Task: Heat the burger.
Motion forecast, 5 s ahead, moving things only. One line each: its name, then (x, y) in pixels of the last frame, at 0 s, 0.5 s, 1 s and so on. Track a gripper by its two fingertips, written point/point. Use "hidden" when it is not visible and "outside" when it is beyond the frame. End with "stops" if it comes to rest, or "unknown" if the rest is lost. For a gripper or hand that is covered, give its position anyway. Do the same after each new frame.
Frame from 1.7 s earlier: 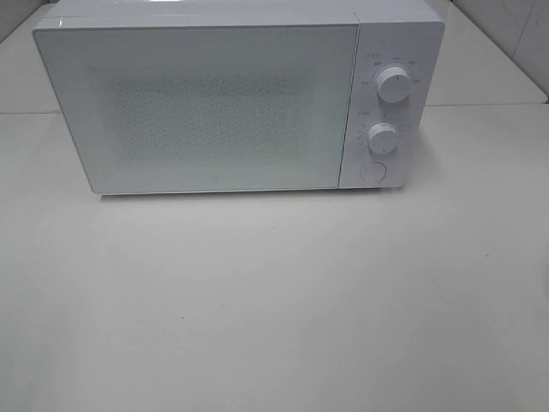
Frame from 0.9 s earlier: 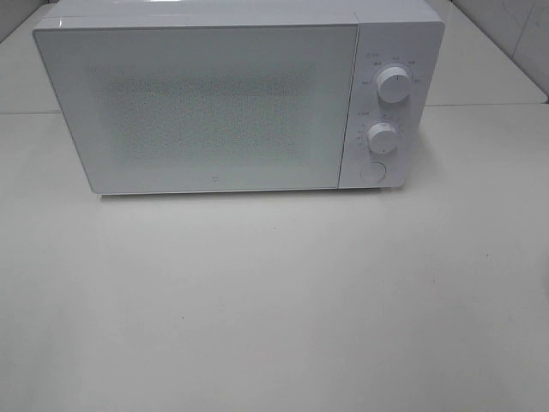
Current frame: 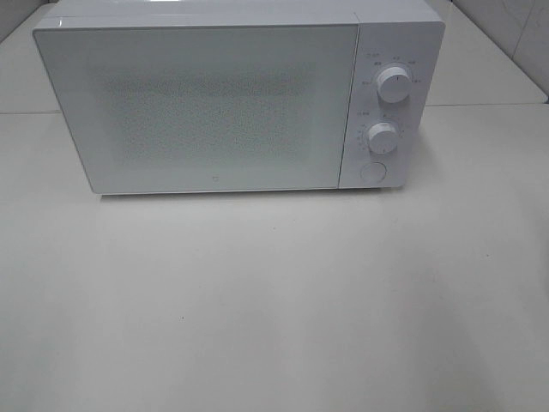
black robot gripper: outside outside (521, 219)/(532, 199) (476, 222)/(490, 199) (427, 204)/(436, 191) (390, 195)/(395, 189) (377, 184)/(380, 179) (369, 183)/(373, 178) (368, 178)/(371, 172) (366, 173)/(369, 167) (365, 174)/(368, 168)

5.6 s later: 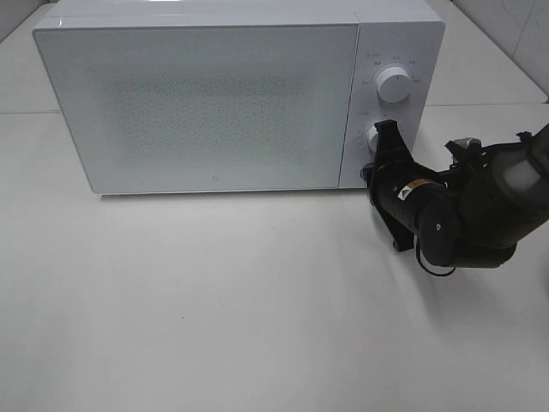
white microwave door: (204, 110) (204, 110) (198, 133) (163, 170) (132, 197) (128, 200) stops
black robot gripper: (364, 174)/(367, 168) (363, 174)/(366, 168) (363, 174)/(366, 168) (365, 174)/(368, 168) (368, 178)/(371, 172) (376, 184)/(379, 177) (380, 187)/(385, 176) (381, 201)/(388, 185) (376, 258)/(379, 241) (441, 282)/(437, 250) (524, 297)/(513, 246)

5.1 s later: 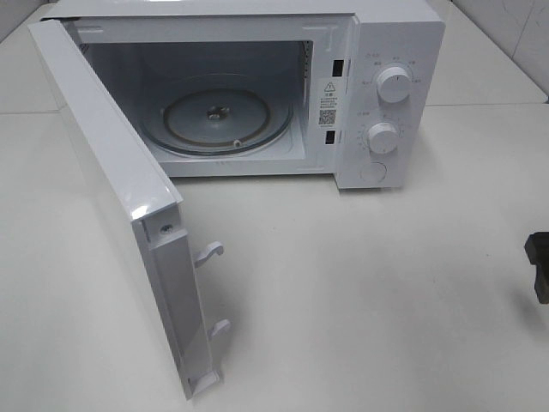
pink plate: hidden hidden hidden hidden hidden hidden hidden (547, 273) (532, 264) (462, 235) (408, 240)
burger: hidden hidden hidden hidden hidden hidden hidden hidden (537, 225) (447, 194) (376, 204)
black robot gripper: (540, 300)/(528, 245) (540, 285)/(532, 244) (540, 270)/(537, 244) (540, 262)/(539, 244) (540, 265)/(539, 246) (540, 268)/(538, 249) (547, 279)/(547, 260) (547, 265)/(547, 245) (547, 256)/(547, 237) (503, 217)/(506, 199) (439, 227)/(438, 210)

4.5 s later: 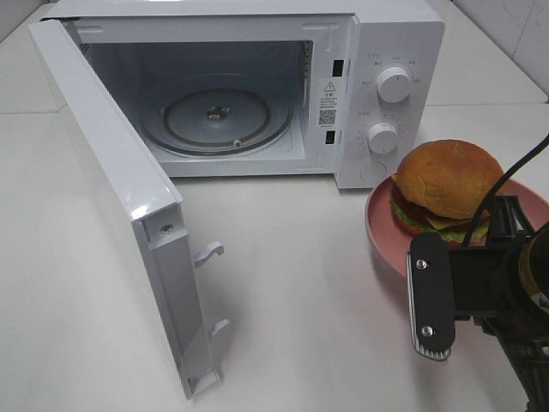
pink plate: (462, 235) (408, 240) (359, 224) (314, 206) (286, 181) (259, 155) (242, 144) (230, 132) (223, 122) (217, 117) (218, 110)
burger: (447, 194) (376, 204) (329, 189) (287, 172) (262, 148) (236, 124) (220, 116) (209, 102) (203, 91) (196, 87) (197, 80)
black robot gripper: (503, 217)/(506, 199) (439, 227)/(438, 210) (395, 211)/(393, 194) (353, 192)/(350, 176) (321, 165)/(318, 149) (289, 138)/(287, 123) (273, 120)/(270, 105) (259, 104)/(257, 89) (246, 92)/(244, 78) (234, 84)/(231, 71) (232, 79)/(230, 66)

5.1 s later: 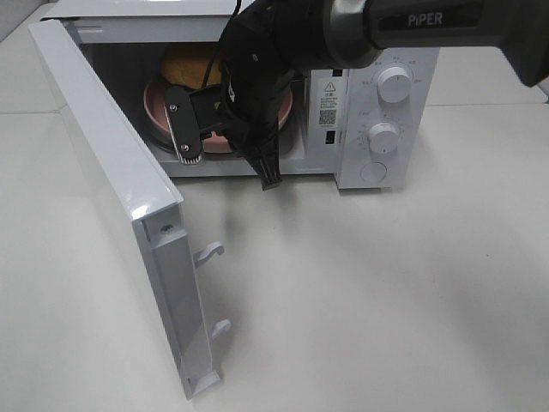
pink plate: (218, 109) (220, 106) (210, 106) (205, 105) (204, 110) stops
black robot gripper: (232, 78)/(230, 65) (234, 76)/(232, 64) (225, 76)/(224, 63) (220, 76)/(219, 63) (220, 81)/(218, 68) (220, 85)/(218, 70) (220, 91)/(219, 70) (229, 115)/(227, 90) (243, 140)/(241, 117) (260, 157)/(259, 136) (292, 185)/(292, 167)

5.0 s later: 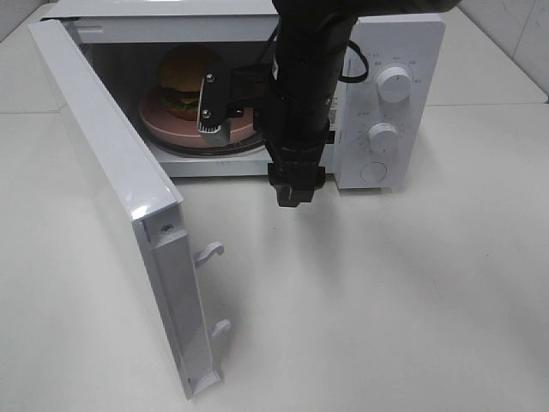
black robot gripper: (292, 185)/(292, 167) (340, 197)/(351, 177) (387, 197)/(422, 176) (438, 198)/(483, 173) outside outside outside outside outside outside outside

